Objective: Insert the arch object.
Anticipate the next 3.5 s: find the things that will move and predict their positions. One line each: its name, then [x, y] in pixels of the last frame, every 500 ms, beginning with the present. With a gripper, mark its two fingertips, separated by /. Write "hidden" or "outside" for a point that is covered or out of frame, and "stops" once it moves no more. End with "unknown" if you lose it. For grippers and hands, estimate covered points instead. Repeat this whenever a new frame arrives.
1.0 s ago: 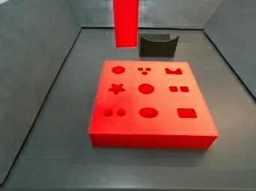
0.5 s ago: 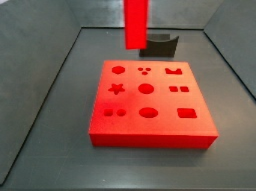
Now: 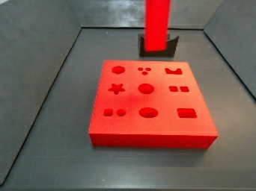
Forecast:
red arch peg: [157, 23] [173, 25] [182, 27] [182, 31] [181, 35] [179, 40] [173, 49] [170, 59]
red block with shaped holes: [150, 105] [150, 105] [150, 105] [150, 105] [150, 105] [149, 105] [145, 106] [144, 106]
gripper: outside outside outside [207, 6]/[187, 8] [196, 19]/[177, 21] [191, 23]/[173, 24] [183, 32]/[166, 32] [184, 46]/[168, 46]

